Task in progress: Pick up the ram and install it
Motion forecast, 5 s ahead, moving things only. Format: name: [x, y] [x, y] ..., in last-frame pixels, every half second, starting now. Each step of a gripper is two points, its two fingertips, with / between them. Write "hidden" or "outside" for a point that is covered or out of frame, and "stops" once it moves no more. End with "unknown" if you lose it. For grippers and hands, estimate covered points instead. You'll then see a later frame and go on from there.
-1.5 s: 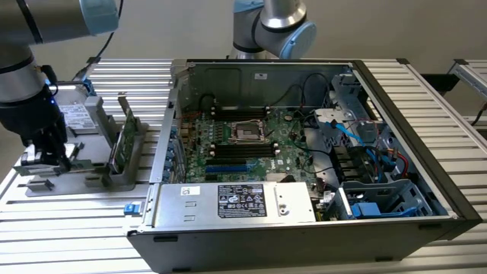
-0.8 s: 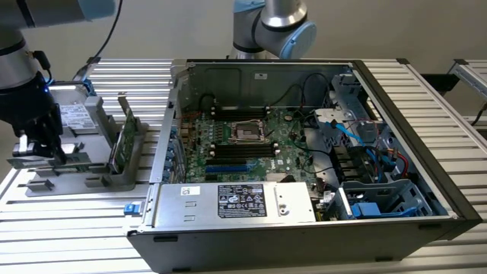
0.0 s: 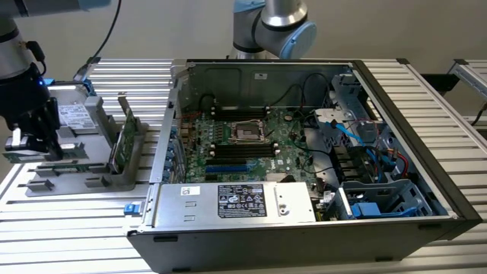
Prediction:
green RAM stick: [45, 155] [51, 151] [56, 146] [62, 141] [70, 135] [79, 130] [87, 123] [97, 116] [108, 110] [119, 103] [130, 99]
gripper: [56, 156]/[55, 158] [56, 152]/[55, 154] [62, 148]/[61, 150] [71, 142]/[70, 144] [80, 136]/[79, 138] [90, 130]/[89, 132] [99, 124]/[98, 126] [108, 117]/[108, 119] [120, 110]/[120, 112] [132, 103]/[131, 105] [144, 100]/[144, 102]

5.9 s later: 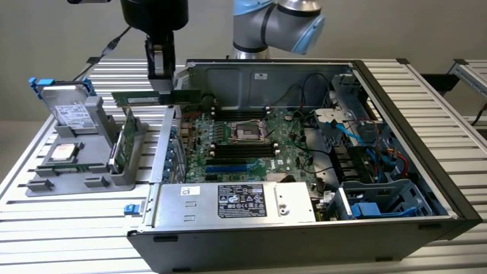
green RAM stick: [156, 98] [171, 98] [185, 99] [199, 100] [213, 102] [224, 104] [229, 107] [233, 108] [235, 106] [238, 105] [240, 104]
gripper: [169, 98]/[169, 100] [182, 98]/[182, 100] [195, 100]/[196, 102] [209, 101]/[209, 103] [222, 103]/[223, 105] [233, 105]/[233, 107] [238, 108]/[238, 110] [241, 109]/[241, 111] [242, 108]/[243, 109] [245, 105]/[245, 107] [247, 105]/[248, 106]

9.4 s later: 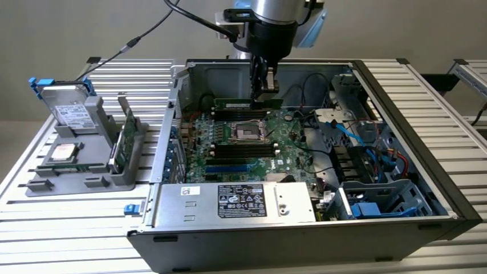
green RAM stick: [248, 104] [247, 107] [246, 110] [246, 113] [245, 117] [245, 121] [245, 125] [245, 129] [245, 132] [245, 135] [245, 137]
gripper: [255, 105]/[255, 107] [253, 108]/[254, 109] [251, 111]/[251, 113] [251, 114]/[251, 115] [250, 117]/[251, 118] [250, 123]/[251, 125] [250, 127]/[250, 128] [250, 130]/[251, 131] [251, 132]/[251, 134] [251, 135]/[251, 136] [250, 137]/[251, 139]

